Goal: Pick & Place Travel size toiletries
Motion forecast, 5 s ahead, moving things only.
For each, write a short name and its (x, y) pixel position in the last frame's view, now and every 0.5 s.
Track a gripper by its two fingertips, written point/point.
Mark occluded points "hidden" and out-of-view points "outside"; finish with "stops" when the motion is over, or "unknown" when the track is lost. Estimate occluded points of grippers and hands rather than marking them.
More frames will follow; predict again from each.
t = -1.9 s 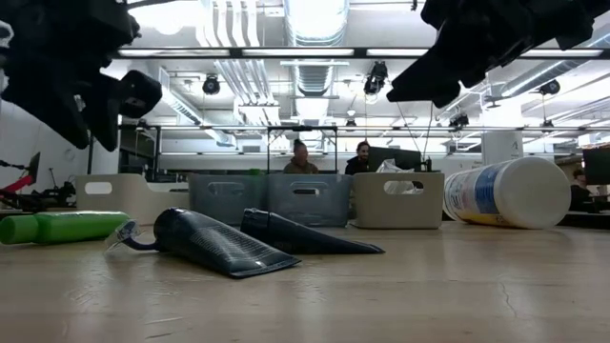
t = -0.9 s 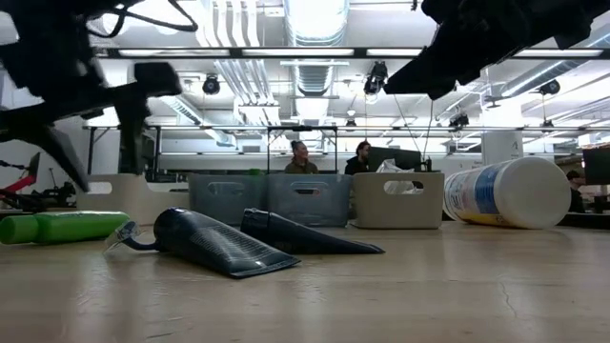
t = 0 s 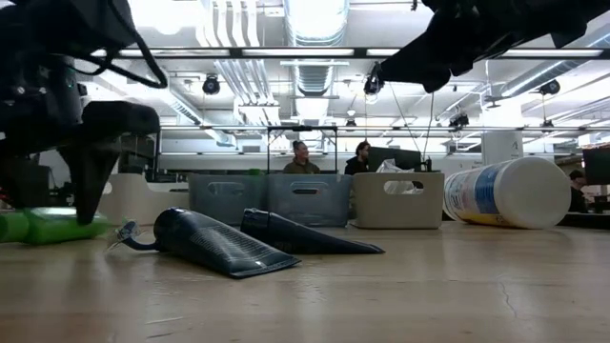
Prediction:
green bottle: (51, 226) (98, 200) (145, 175) (191, 148) (229, 114) (259, 87) (257, 90) (254, 90) (252, 90) (258, 99) (257, 120)
robot's left gripper: (88, 219)/(42, 228) (87, 234)/(29, 244) (108, 219)/(71, 227) (205, 141)/(196, 147) (253, 96)/(253, 100) (257, 93)/(258, 96) (256, 95)/(256, 98) (257, 94)/(257, 97) (254, 93)/(254, 96) (217, 62)/(216, 59) (199, 90)/(199, 85)
robot's right gripper: (380, 71)/(377, 78) (380, 72)/(378, 77) (378, 73)/(378, 80) (372, 67)/(376, 83) (348, 48)/(351, 64) (283, 74)/(292, 85) (278, 63)/(284, 73) (280, 67)/(282, 70) (278, 68)/(280, 72) (278, 73)/(280, 76) (272, 95)/(274, 96)

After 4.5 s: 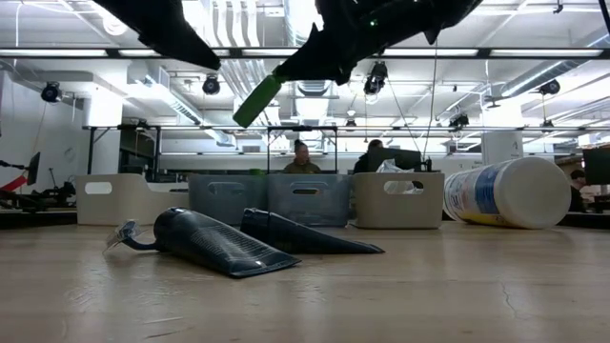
green bottle: (258, 99) (257, 120) (251, 160) (255, 169) (257, 179) (256, 188) (254, 193) stops
robot's left gripper: (217, 62)/(216, 59) (199, 90)/(199, 85) (198, 91)/(196, 82) (198, 91)/(196, 81) (198, 93)/(195, 84) (198, 93)/(195, 84) (198, 93)/(195, 84) (198, 93)/(195, 84) (197, 96)/(194, 87) (198, 96)/(195, 87) (203, 92)/(201, 82)
robot's right gripper: (278, 73)/(280, 76) (272, 95)/(274, 96) (257, 134)/(258, 133) (265, 137)/(266, 137) (261, 146)/(262, 146) (257, 156)/(260, 156) (258, 159)/(261, 159) (257, 160)/(262, 159) (270, 138)/(275, 139) (313, 111)/(316, 118) (392, 79)/(389, 95)

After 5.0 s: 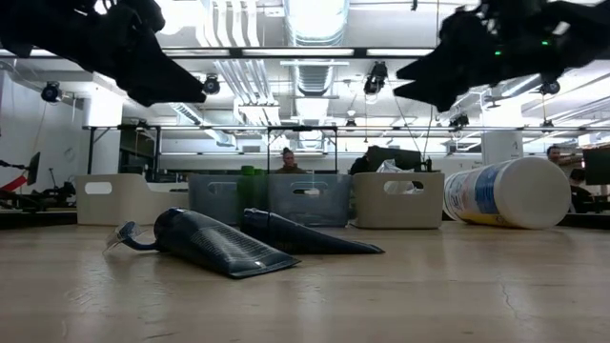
dark tube with white text: (221, 243) (221, 243) (221, 243) (221, 243) (221, 243) (222, 242) (202, 241) (180, 242) (171, 242) stops
dark navy tube: (305, 234) (305, 234) (305, 234) (305, 234) (305, 234) (304, 235) (286, 235) (259, 234) (245, 233) (241, 232) (236, 232)
robot's left gripper: (203, 92)/(201, 82) (243, 92)/(242, 85) (273, 113)/(271, 103) (298, 158)/(289, 156) (304, 234)/(279, 248) (290, 264)/(262, 287) (274, 252)/(244, 273) (258, 240)/(228, 259) (276, 176)/(270, 182) (261, 204)/(261, 204) (218, 218)/(206, 229)
robot's right gripper: (392, 79)/(389, 95) (447, 98)/(438, 110) (461, 94)/(447, 100) (460, 98)/(448, 103) (459, 99)/(450, 104) (457, 100)/(451, 103) (456, 101)/(453, 103) (455, 101)/(453, 102) (456, 100)/(452, 104) stops

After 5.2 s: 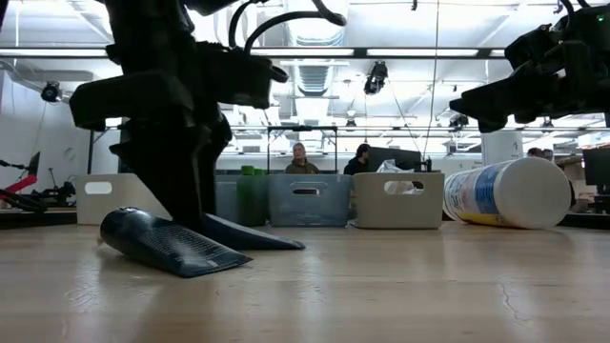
dark navy tube: (234, 232) (242, 231) (246, 230) (246, 230) (224, 172) (201, 110) (176, 111) (162, 146) (158, 178) hidden hidden
robot's left gripper: (212, 220)/(199, 231) (227, 212)/(216, 225) (243, 237)/(238, 249) (246, 234)/(240, 240) (238, 173)/(229, 176) (201, 103)/(198, 104) (177, 102)/(182, 102) (148, 150)/(155, 152) (142, 178)/(149, 181) (148, 168)/(161, 174) (178, 142)/(189, 145)

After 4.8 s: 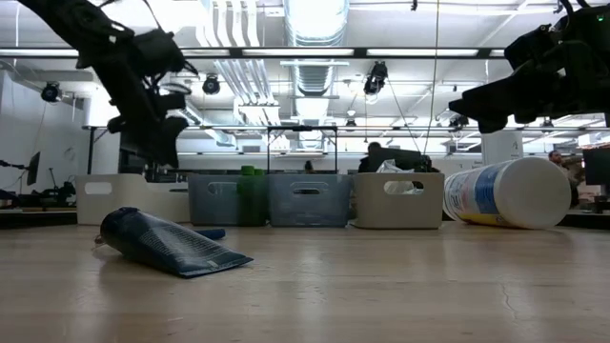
dark tube with white text: (171, 242) (171, 242) (171, 242) (171, 242) (175, 241) (180, 241) (186, 240) (186, 228) (207, 144) (217, 74) (204, 75)
robot's left gripper: (164, 155)/(176, 159) (198, 125)/(204, 126) (217, 107)/(207, 107) (233, 131)/(211, 132) (224, 162)/(191, 168) (204, 184)/(153, 187) (188, 246)/(136, 262) (178, 245)/(155, 252) (207, 147)/(194, 144) (215, 71)/(209, 64) (199, 77)/(196, 72)

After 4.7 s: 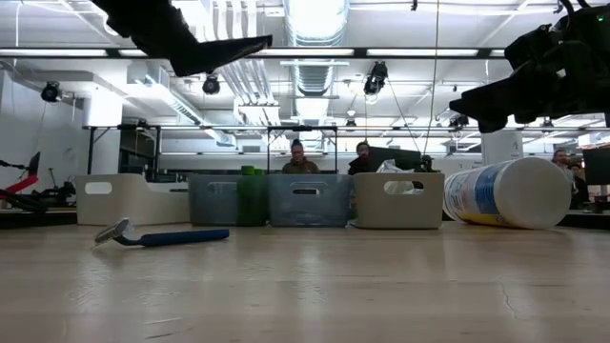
dark tube with white text: (216, 55) (196, 88) (175, 121) (158, 148) hidden hidden hidden hidden hidden hidden hidden
robot's left gripper: (211, 65)/(207, 59) (191, 77)/(191, 72) (168, 103)/(175, 105) (151, 144)/(161, 146) (143, 172)/(152, 176) (147, 167)/(159, 171) (161, 155)/(175, 158) (194, 134)/(202, 132) (201, 107)/(195, 96) (209, 174)/(202, 172) (218, 225)/(209, 237)

